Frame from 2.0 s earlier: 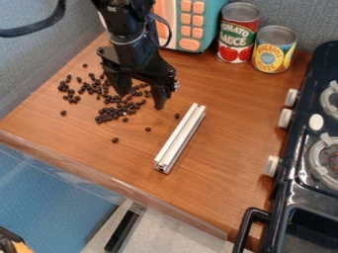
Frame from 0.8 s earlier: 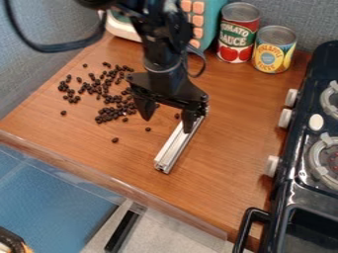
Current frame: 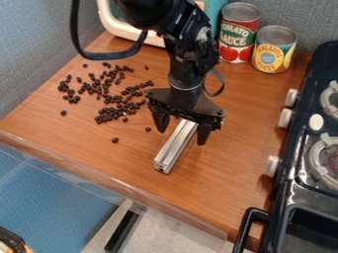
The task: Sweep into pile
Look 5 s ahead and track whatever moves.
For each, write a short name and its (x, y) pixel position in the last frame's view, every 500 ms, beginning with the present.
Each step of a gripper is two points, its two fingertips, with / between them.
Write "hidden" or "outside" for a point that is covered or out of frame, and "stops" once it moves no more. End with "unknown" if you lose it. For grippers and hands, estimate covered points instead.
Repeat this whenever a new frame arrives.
silver aluminum bar: (180, 138) (177, 138) (174, 138) (167, 126) (158, 114) (148, 107) (128, 100) (105, 94) (92, 89) (97, 84) (133, 82)
dark coffee beans: (106, 95) (106, 95) (106, 95) (106, 95) (105, 95) (104, 94) (99, 93) (91, 92) (87, 92) stops
black robot gripper: (162, 133)/(201, 145) (163, 137)/(192, 145) (165, 140)/(184, 145) (158, 129)/(177, 133) (148, 117)/(167, 120) (139, 111)/(157, 113) (119, 104)/(137, 106) (96, 98)/(114, 99) (84, 94)/(101, 95) (88, 90)/(107, 90) (125, 88)/(144, 87)

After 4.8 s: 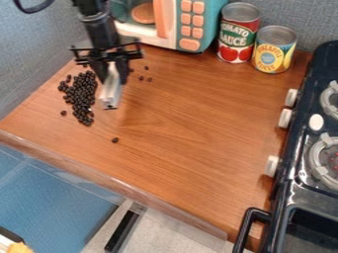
silver aluminum bar: (112, 78) (164, 87) (183, 84) (178, 73) (164, 72) (150, 74) (137, 77) (124, 81) (107, 85) (105, 80) (110, 70)
dark coffee beans: (86, 91) (86, 91) (86, 91) (86, 91) (86, 92) (86, 92) (85, 92) (84, 92) (81, 93) stops
black robot gripper: (105, 83)/(124, 83) (156, 94)/(175, 93) (174, 91)/(193, 88) (170, 80)/(187, 75) (157, 79)/(173, 74) (143, 82)/(159, 76) (130, 85)/(146, 79) (117, 89)/(133, 82) (101, 93)/(116, 86) (98, 89)/(114, 81) (104, 79)/(120, 71)

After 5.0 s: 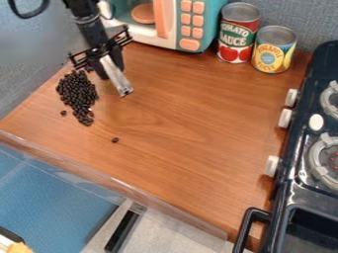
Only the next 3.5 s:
silver aluminum bar: (110, 70) (122, 59) (119, 63) (113, 68) (100, 73) (107, 73) (119, 75) (141, 80)
black robot gripper: (104, 79)/(120, 71) (115, 68)/(131, 59) (113, 71)/(128, 63) (107, 76)/(121, 68) (95, 82)/(109, 73) (101, 81)/(116, 72) (112, 83)/(130, 74) (131, 89)/(153, 81)

